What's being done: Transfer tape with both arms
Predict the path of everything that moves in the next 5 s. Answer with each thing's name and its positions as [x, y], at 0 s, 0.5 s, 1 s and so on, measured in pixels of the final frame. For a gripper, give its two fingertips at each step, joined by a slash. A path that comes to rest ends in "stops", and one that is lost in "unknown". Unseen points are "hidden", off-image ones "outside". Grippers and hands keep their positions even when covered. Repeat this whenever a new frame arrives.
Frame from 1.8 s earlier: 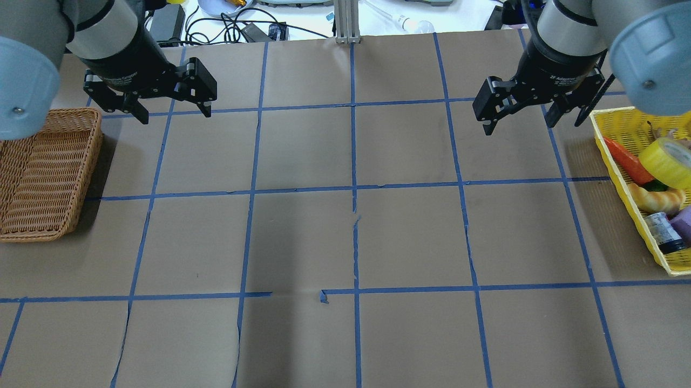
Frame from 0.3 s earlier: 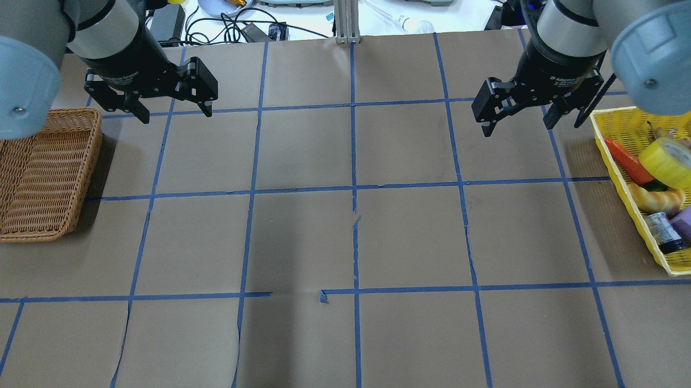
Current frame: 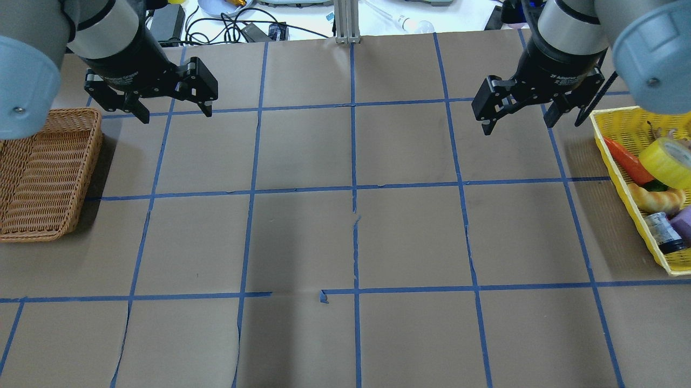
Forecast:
yellow tape roll: [668, 163] [668, 163] [668, 163] [668, 163] [668, 163] [668, 163] [668, 163] [671, 163] [681, 150] [643, 135] [525, 143]
robot's right gripper: [488, 130]/[545, 123] [489, 132]/[546, 125] [492, 131]/[549, 124] [549, 125]/[603, 112] [663, 141]/outside [677, 153]/outside [662, 162]/outside [661, 166]/[678, 159] [685, 160]/outside [657, 123]/[667, 120] [498, 115]/[509, 114]

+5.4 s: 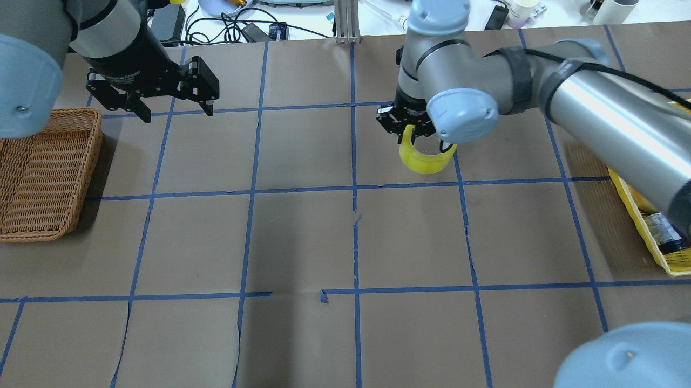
yellow tape roll: [426, 149] [389, 150] [354, 152] stops
robot's right gripper: [402, 140]/[412, 141] [354, 138]/[363, 140] [334, 144]/[343, 145] [325, 134]/[354, 138] [403, 84]/[450, 85] [476, 98]/[532, 97] [481, 123]/[538, 122] stops

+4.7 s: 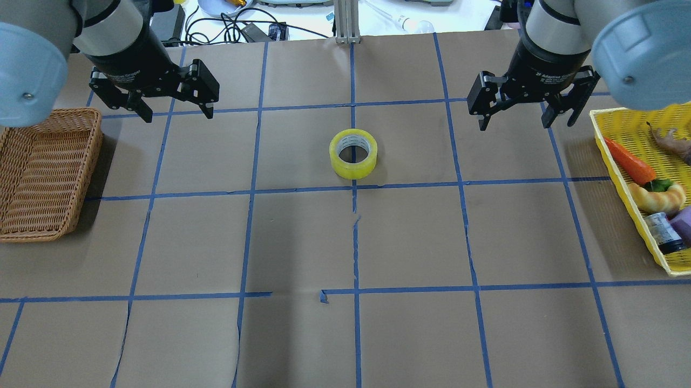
yellow tape roll: [353, 154] [353, 154] [353, 154] [353, 154] [353, 154] [353, 154] [353, 154] [353, 154] [352, 154] [306, 120] [216, 96]
robot's left gripper: [154, 119]/[210, 115] [162, 118]/[216, 113] [162, 115]/[216, 110] [168, 117]/[221, 111] [206, 115]/[253, 106] [279, 127]/[319, 118] [306, 148]/[342, 141] [314, 156]/[348, 151] [324, 159]/[340, 157] [306, 133]/[314, 132] [196, 89]/[205, 89]

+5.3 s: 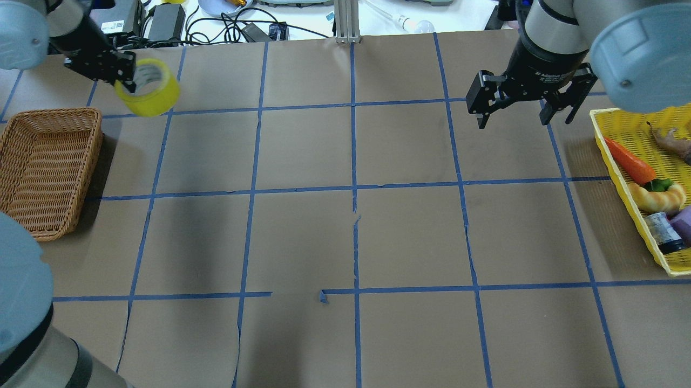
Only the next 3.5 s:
yellow tape roll: [147, 87] [91, 119] [39, 151] [51, 161] stops
robot's left gripper: [123, 90]/[132, 90] [29, 120]/[37, 121] [17, 148]/[25, 149] [24, 153]/[34, 154] [50, 95]/[85, 100] [126, 74]/[170, 77] [167, 111]/[219, 112] [145, 128]/[202, 126]

